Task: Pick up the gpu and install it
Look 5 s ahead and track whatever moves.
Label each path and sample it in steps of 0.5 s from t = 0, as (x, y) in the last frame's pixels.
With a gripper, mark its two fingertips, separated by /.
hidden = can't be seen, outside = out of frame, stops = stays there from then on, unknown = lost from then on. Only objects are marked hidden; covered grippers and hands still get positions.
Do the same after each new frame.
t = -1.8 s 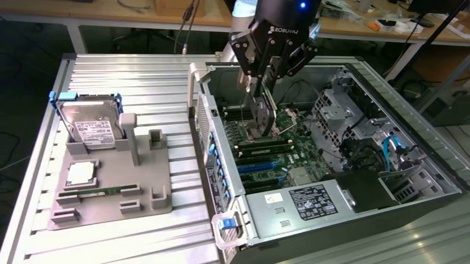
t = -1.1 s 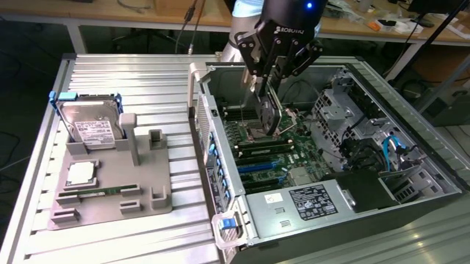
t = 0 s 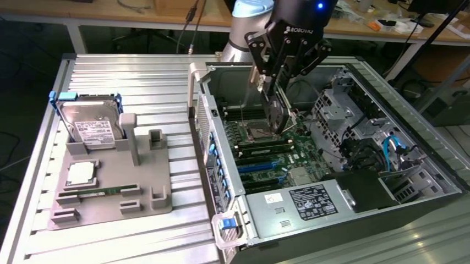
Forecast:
graphics card with black fan: (272, 102) (276, 101) (280, 101) (285, 100) (290, 100) (295, 99) (301, 98) stops
gripper: (278, 92)/(269, 92) (281, 92)/(272, 92) (285, 91)/(276, 91) (290, 91)/(281, 91) (296, 91)/(287, 91) (301, 91)/(292, 91) (308, 90)/(299, 91) stops

